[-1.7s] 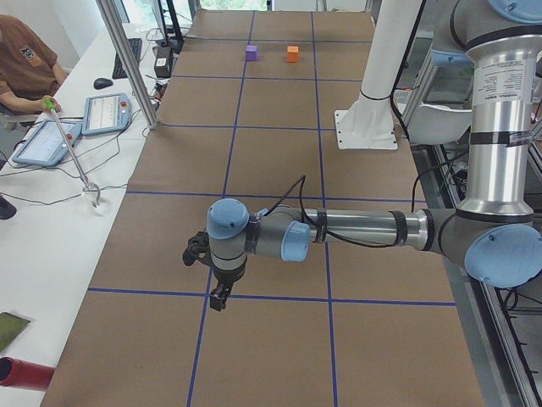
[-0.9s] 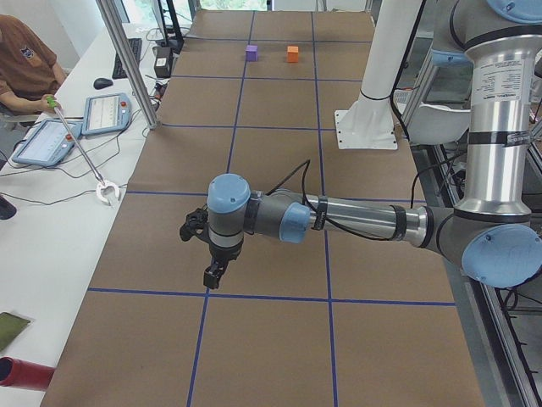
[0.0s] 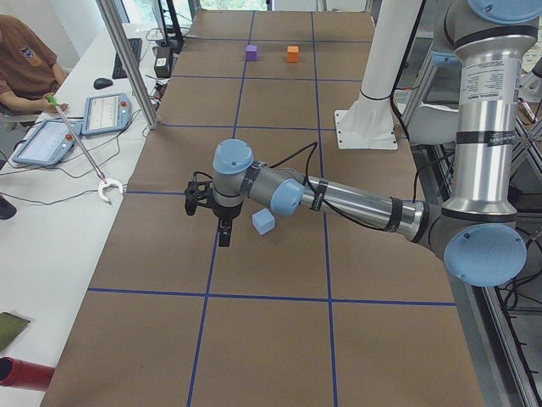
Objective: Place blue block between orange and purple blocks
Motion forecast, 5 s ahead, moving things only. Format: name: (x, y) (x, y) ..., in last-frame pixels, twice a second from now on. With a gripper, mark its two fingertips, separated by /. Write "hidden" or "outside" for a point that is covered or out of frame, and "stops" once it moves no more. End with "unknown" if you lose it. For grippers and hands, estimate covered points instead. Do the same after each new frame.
light blue block: (263, 221) (263, 221) (263, 221) (263, 221) (263, 221) (263, 218) (263, 210) (263, 203) (263, 176) (262, 135) (260, 123)
robot's left gripper: (226, 240)/(226, 214) (245, 227)/(238, 206) (257, 223)/(249, 204) (264, 225)/(255, 207) (269, 226)/(260, 209) (270, 228)/(262, 211) (268, 232)/(260, 216) (266, 219)/(261, 208) (259, 178)/(256, 168) (261, 137)/(260, 128) (258, 121)/(258, 114)

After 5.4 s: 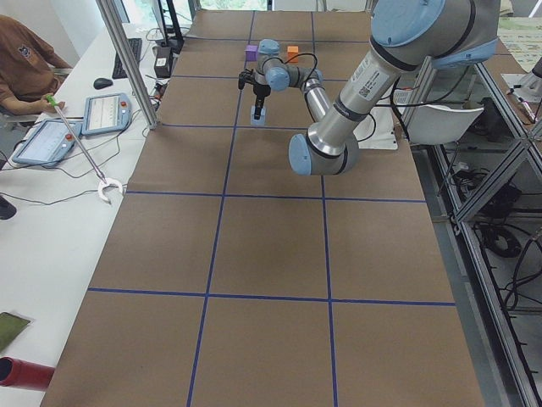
robot's left gripper: (257, 121)/(259, 114) (260, 126)/(262, 119) (260, 125)/(262, 115) (258, 119)/(261, 106) (245, 117)/(246, 102) (238, 141)/(242, 126) (231, 172)/(238, 155) (225, 187)/(234, 169) stops
robot's right gripper: (269, 6)/(268, 1) (269, 6)/(267, 0) (267, 5)/(266, 1) (262, 8)/(261, 4) (256, 25)/(256, 20) (257, 45)/(258, 36) (265, 78)/(265, 67) (264, 105)/(264, 94) (263, 118)/(264, 106) (262, 124)/(263, 111) (264, 128)/(265, 116)

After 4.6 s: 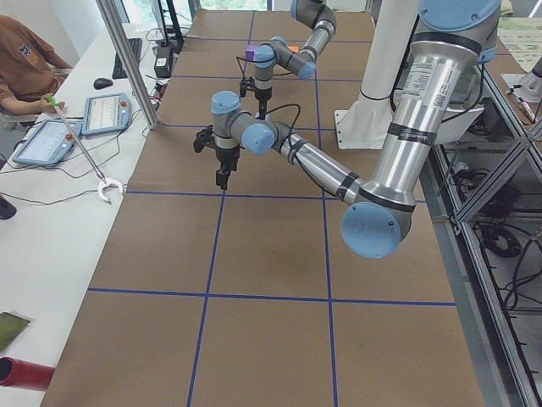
light blue block: (262, 122) (262, 122) (261, 98) (261, 69) (260, 41) (263, 43) (266, 45) (268, 47) (268, 49) (270, 51) (272, 53)
robot's left gripper: (224, 189)/(233, 172) (224, 189)/(233, 172) (225, 188)/(234, 170) (226, 187)/(236, 170) (224, 194)/(234, 176) (218, 207)/(230, 189) stops
robot's right gripper: (262, 125)/(263, 112) (264, 128)/(265, 116) (260, 117)/(260, 109) (259, 73)/(261, 67) (262, 48)/(262, 42) (266, 46)/(265, 40) (268, 50)/(268, 44) (271, 51)/(271, 46) (271, 54)/(271, 49) (273, 57)/(273, 51) (275, 58)/(275, 49)

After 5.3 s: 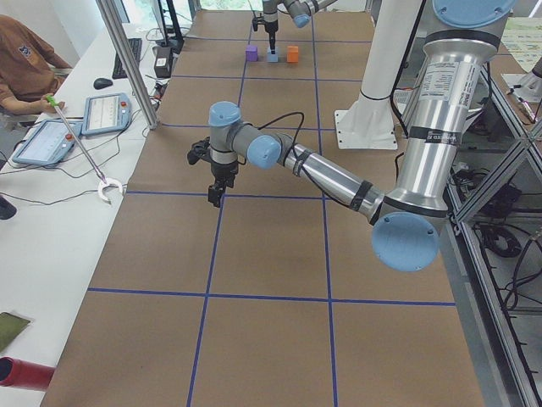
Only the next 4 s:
robot's left gripper: (217, 206)/(230, 189) (215, 206)/(228, 188) (207, 230)/(223, 210) (219, 283)/(235, 256) (224, 306)/(237, 277) stops
robot's right gripper: (274, 55)/(273, 46) (266, 35)/(266, 27) (270, 14)/(268, 8) (275, 4)/outside (276, 5)/outside (277, 5)/(277, 0) (273, 8)/(273, 2) (270, 10)/(271, 4) (268, 10)/(268, 4)

